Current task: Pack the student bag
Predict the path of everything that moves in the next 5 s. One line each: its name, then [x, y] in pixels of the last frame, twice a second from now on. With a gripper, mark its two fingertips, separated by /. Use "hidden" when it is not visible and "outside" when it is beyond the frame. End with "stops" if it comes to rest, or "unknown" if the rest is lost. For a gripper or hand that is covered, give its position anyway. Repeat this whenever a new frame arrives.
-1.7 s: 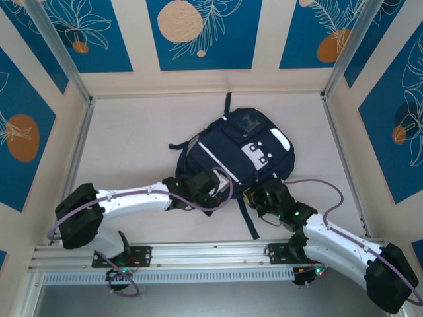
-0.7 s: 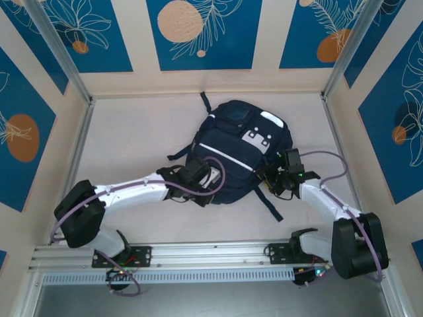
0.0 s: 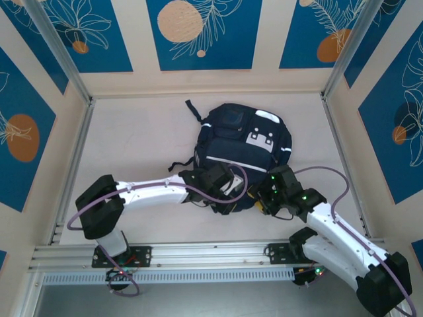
robot's left gripper: [232, 207]/[232, 207] [230, 206]/[230, 206] [219, 200]/[219, 200] [217, 197]/[217, 197] [239, 207]/[239, 207] [241, 207]/[241, 207] [234, 205]/[234, 205] [226, 199]/[226, 199] [216, 194]/[216, 194] [207, 186]/[207, 186] [202, 176]/[202, 176]
robot's right gripper: [250, 193]/[256, 202] [252, 197]/[252, 197] [255, 196]/[256, 196] [263, 186]/[267, 190] [261, 186]/[267, 196] [250, 197]/[255, 206] [253, 200]/[253, 200] [253, 198]/[253, 198] [258, 198]/[258, 198] stops

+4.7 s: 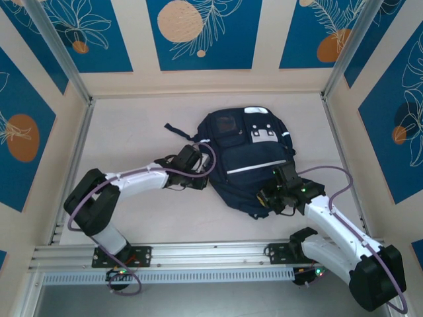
navy blue backpack: [246, 160] [240, 161] [233, 161] [218, 163] [205, 165] stops
robot's left gripper: [205, 182]/[205, 182] [200, 171]/[200, 171] [191, 165]/[191, 165] [161, 170]/[161, 170] [142, 165]/[164, 159] [129, 149]/[155, 150] [121, 156]/[145, 156] [127, 154]/[150, 156] [128, 151]/[150, 153] [128, 151]/[150, 153] [132, 151]/[154, 154]
robot's right gripper: [260, 197]/[261, 198] [259, 197]/[259, 197] [245, 197]/[246, 198] [234, 192]/[247, 199] [238, 186]/[259, 189] [236, 166]/[257, 156] [242, 133]/[267, 121] [257, 141]/[280, 135] [271, 156]/[293, 156] [269, 143]/[290, 143] [263, 146]/[283, 143]

